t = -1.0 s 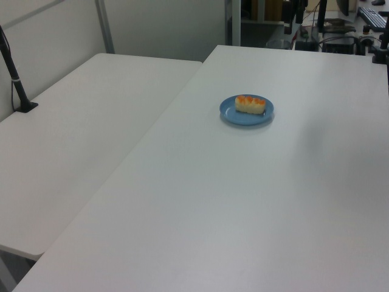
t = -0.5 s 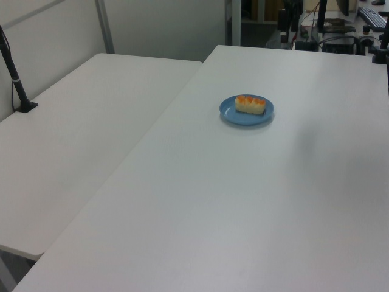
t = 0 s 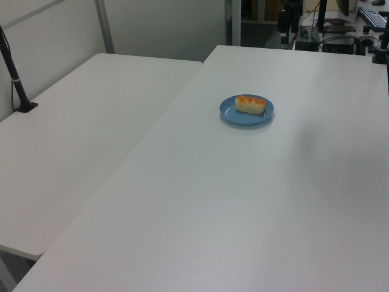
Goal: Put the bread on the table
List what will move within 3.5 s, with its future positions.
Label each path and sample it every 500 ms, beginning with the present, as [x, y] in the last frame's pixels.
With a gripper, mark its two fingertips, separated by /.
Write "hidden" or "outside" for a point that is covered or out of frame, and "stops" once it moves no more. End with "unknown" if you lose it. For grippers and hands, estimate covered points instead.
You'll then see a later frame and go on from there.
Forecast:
bread loaf: [250, 105] [250, 105] [250, 105] [250, 105] [250, 105] [251, 103] [259, 98] [275, 136]
gripper: [295, 33]/[285, 44] [290, 38]/[281, 49] [271, 54]/[261, 66] [256, 84]/[246, 98] [257, 99]/[249, 112] [255, 102]/[250, 109] [264, 93]/[261, 100] [282, 137]/[279, 147]

